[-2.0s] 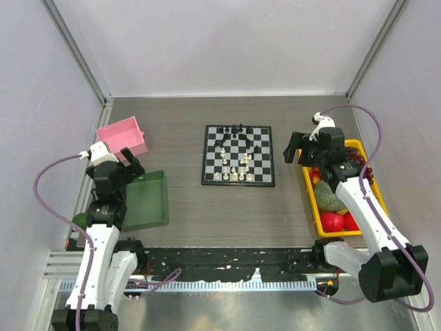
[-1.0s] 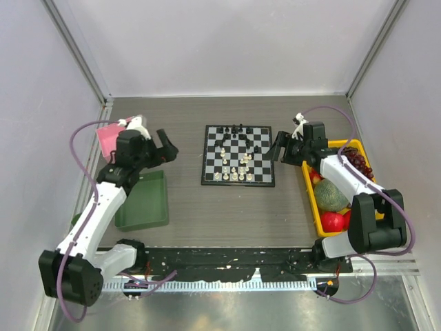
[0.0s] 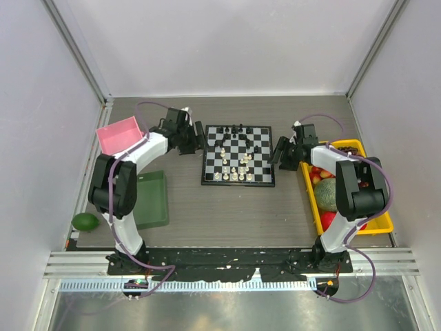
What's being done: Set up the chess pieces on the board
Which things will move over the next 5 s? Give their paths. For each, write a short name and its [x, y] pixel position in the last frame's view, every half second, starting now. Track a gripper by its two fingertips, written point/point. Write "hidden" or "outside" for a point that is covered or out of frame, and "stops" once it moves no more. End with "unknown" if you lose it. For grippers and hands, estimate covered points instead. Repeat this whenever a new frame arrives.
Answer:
chessboard: [238, 155] [238, 155] [238, 155] [237, 162] [238, 171] [240, 182] [240, 188] stops
black rook: [256, 149] [256, 149] [256, 149] [255, 155] [257, 164] [261, 175] [261, 180] stops
black knight: [247, 141] [247, 141] [247, 141] [246, 147] [247, 156] [251, 167] [249, 172] stops
black pawn: [252, 154] [252, 154] [252, 154] [251, 160] [253, 170] [256, 181] [256, 186] stops
black pawn: [248, 146] [248, 146] [247, 146] [246, 152] [248, 161] [251, 172] [251, 177] stops
black pawn: [245, 137] [245, 137] [244, 137] [243, 143] [245, 151] [248, 162] [247, 167] stops
black pawn: [223, 140] [223, 140] [223, 140] [222, 146] [223, 154] [225, 164] [223, 170] stops
robot's left gripper: [195, 151]/[209, 147] [198, 160]/[209, 156] [202, 164]/[208, 162] [201, 170]/[205, 168] [200, 183]/[204, 181] [203, 192]/[207, 190] [197, 202]/[205, 200] [182, 162]/[202, 157] [169, 173]/[191, 168] [156, 168]/[179, 164] [154, 169]/[177, 165]
robot's right gripper: [268, 162]/[279, 167] [268, 162]/[279, 167] [268, 164]/[273, 166] [269, 168]/[273, 170] [270, 177]/[273, 179] [274, 193]/[278, 195] [274, 198]/[282, 201] [279, 178]/[290, 180] [258, 163]/[269, 163] [257, 175]/[266, 174] [257, 179]/[263, 179]

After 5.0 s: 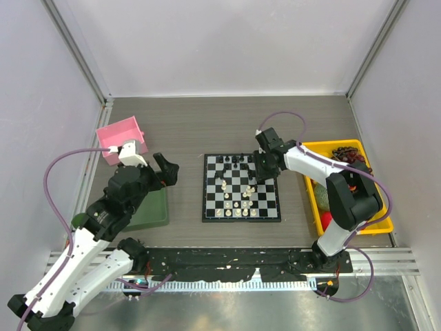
black rook: [261, 180] [261, 179] [263, 172] [265, 165] [267, 159] [267, 159] [267, 159] [267, 159] hidden hidden hidden
robot's left gripper: [154, 169]/[177, 165] [153, 170]/[177, 165] [155, 170]/[179, 166] [154, 170]/[178, 166] [154, 170]/[178, 166] [154, 170]/[178, 166] [153, 170]/[178, 166] [143, 154]/[170, 150] [138, 165]/[165, 162] [144, 160]/[171, 158] [144, 158]/[172, 158]
robot's right gripper: [257, 179]/[263, 179] [260, 178]/[263, 178] [265, 154]/[267, 154] [267, 158]/[270, 158] [267, 158]/[269, 158] [266, 157]/[269, 157] [264, 158]/[271, 158] [265, 149]/[287, 151] [254, 163]/[273, 165] [242, 168]/[253, 167] [246, 170]/[255, 169]

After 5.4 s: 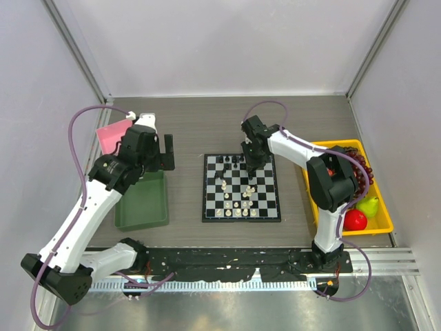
black knight: [249, 172] [253, 168] [256, 162] [258, 157] [258, 158] [258, 158] [258, 158] hidden hidden hidden [258, 158]
robot's right gripper: [248, 171]/[252, 170] [252, 169]/[256, 168] [259, 160]/[264, 160] [257, 157]/[261, 157] [257, 157]/[261, 157] [254, 157]/[262, 157] [252, 151]/[261, 151] [254, 180]/[261, 179] [254, 182]/[260, 182] [254, 185]/[259, 185] [259, 184]/[261, 183]

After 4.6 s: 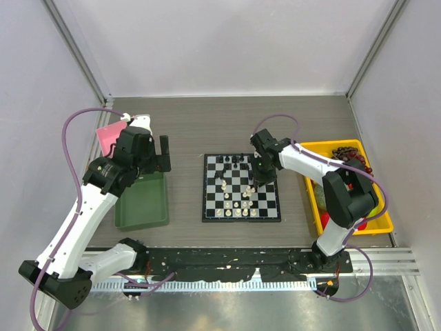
black pawn: [256, 186] [262, 179] [265, 166] stops
robot's right gripper: [255, 186]/[259, 186] [262, 179]/[264, 179] [264, 165]/[266, 165] [268, 164]/[270, 164] [267, 166]/[271, 166] [267, 166]/[270, 166] [266, 167]/[270, 167] [258, 167]/[268, 166] [248, 173]/[256, 172] [247, 176]/[252, 176] [250, 176]/[252, 176]

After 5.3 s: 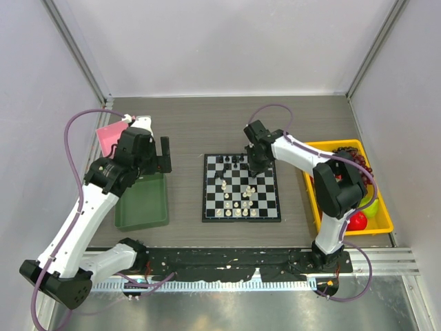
black pawn: [253, 175] [260, 164] stops
robot's right gripper: [254, 174]/[256, 174] [260, 164]/[262, 164] [259, 165]/[261, 165] [257, 164]/[264, 164] [247, 165]/[253, 164] [247, 167]/[252, 166] [249, 166]/[251, 166] [249, 165]/[254, 165] [244, 162]/[251, 161] [223, 164]/[229, 163] [221, 167]/[226, 166]

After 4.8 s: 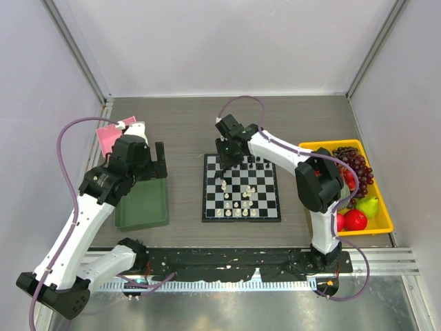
robot's left gripper: [136, 167]/[164, 165] [136, 167]/[164, 166] [136, 167]/[163, 165] [135, 167]/[163, 165] [135, 167]/[163, 165] [138, 167]/[165, 166] [150, 166]/[175, 165] [186, 161]/[201, 162] [206, 170]/[218, 171] [211, 173]/[220, 174] [213, 171]/[220, 172]
robot's right gripper: [221, 168]/[228, 166] [220, 166]/[226, 165] [220, 169]/[225, 168] [219, 166]/[221, 166] [218, 164]/[220, 164] [216, 166]/[221, 165] [221, 158]/[227, 157] [250, 156]/[257, 156] [259, 154]/[265, 155] stops

